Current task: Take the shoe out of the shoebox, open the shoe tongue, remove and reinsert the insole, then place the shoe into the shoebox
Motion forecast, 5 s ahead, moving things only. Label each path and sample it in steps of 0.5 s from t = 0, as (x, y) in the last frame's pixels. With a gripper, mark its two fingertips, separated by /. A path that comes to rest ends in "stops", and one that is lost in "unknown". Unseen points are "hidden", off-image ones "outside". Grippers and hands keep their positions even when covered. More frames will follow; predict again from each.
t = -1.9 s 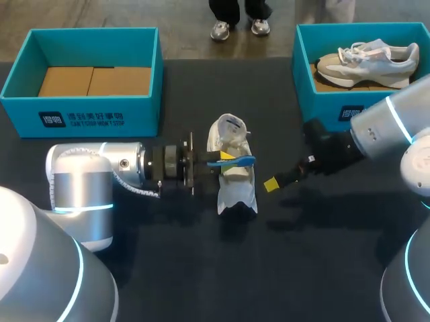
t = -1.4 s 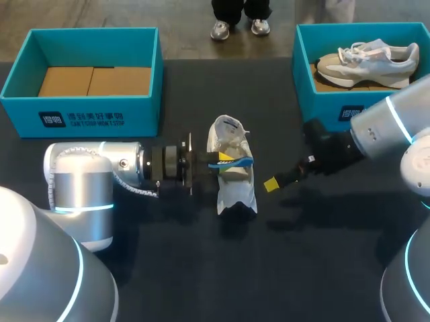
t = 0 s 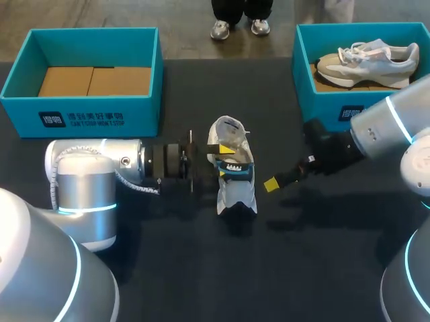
robot's left gripper: (234, 154)/(234, 166) (234, 163)/(234, 165) (234, 163)/(234, 166) (236, 156)/(236, 168) (236, 163)/(235, 166) (237, 164)/(237, 166) (239, 154)/(238, 167) (239, 162)/(239, 166) (239, 166)/(239, 168) (241, 160)/(241, 171) (242, 165)/(242, 167)

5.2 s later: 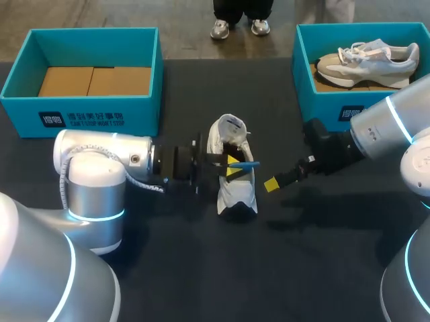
robot's left gripper: (241, 166)/(241, 168) (240, 164)/(240, 168) (243, 156)/(242, 171) (239, 164)/(239, 166) (241, 158)/(240, 170) (239, 167)/(238, 171) (240, 160)/(238, 170) (236, 168)/(236, 170) (235, 171)/(234, 173) (239, 159)/(235, 174) (237, 169)/(236, 175)

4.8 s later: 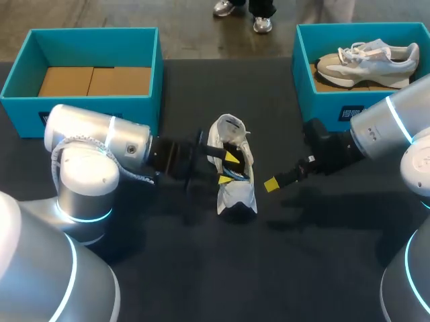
robot's left gripper: (237, 163)/(233, 177) (236, 173)/(235, 174) (238, 166)/(235, 175) (237, 159)/(232, 179) (235, 175)/(235, 176) (235, 163)/(231, 177) (231, 161)/(227, 176) (223, 168)/(223, 169) (219, 165)/(218, 165) (219, 160)/(219, 160) (222, 153)/(222, 153)
robot's right gripper: (267, 188)/(281, 183) (267, 188)/(281, 183) (267, 188)/(281, 183) (267, 188)/(281, 183) (267, 188)/(281, 183) (267, 188)/(281, 183) (267, 188)/(281, 183) (267, 188)/(281, 183) (267, 188)/(282, 183) (286, 176)/(303, 170) (311, 161)/(329, 154)

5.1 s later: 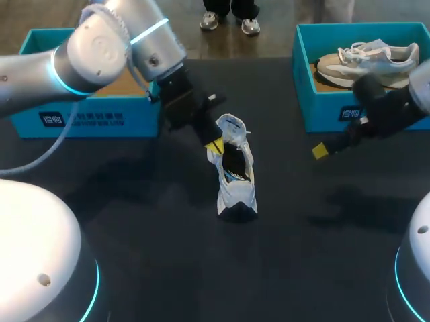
robot's left gripper: (222, 152)/(221, 152) (221, 149)/(220, 150) (222, 149)/(221, 149) (225, 150)/(224, 150) (232, 159)/(231, 159) (232, 167)/(231, 167) (230, 176)/(230, 176) (233, 173)/(233, 174) (230, 181)/(229, 181) (237, 183)/(237, 183) (234, 185)/(233, 185)
robot's right gripper: (314, 156)/(332, 150) (332, 134)/(349, 130) (346, 124)/(359, 121) (359, 120)/(373, 116) (362, 118)/(378, 114) (363, 119)/(380, 116) stops

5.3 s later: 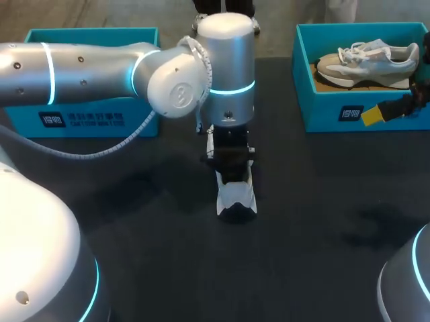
robot's left gripper: (233, 192)/(232, 192) (237, 196)/(237, 196) (234, 181)/(233, 181) (238, 186)/(238, 186) (236, 195)/(236, 195) (238, 174)/(237, 174) (230, 159)/(229, 159) (241, 161)/(218, 162) (249, 158)/(215, 161) (247, 146)/(213, 149) (246, 123)/(212, 127)

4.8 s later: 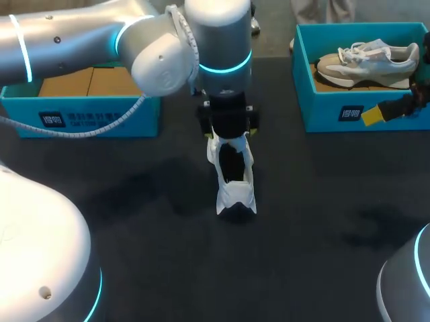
robot's left gripper: (248, 132)/(213, 136) (242, 118)/(213, 121) (233, 118)/(218, 119) (232, 125)/(222, 125) (231, 142)/(222, 142) (233, 141)/(223, 141) (228, 156)/(219, 157) (229, 152)/(220, 152) (234, 159)/(226, 159) (234, 155)/(230, 156) (240, 143)/(216, 154)

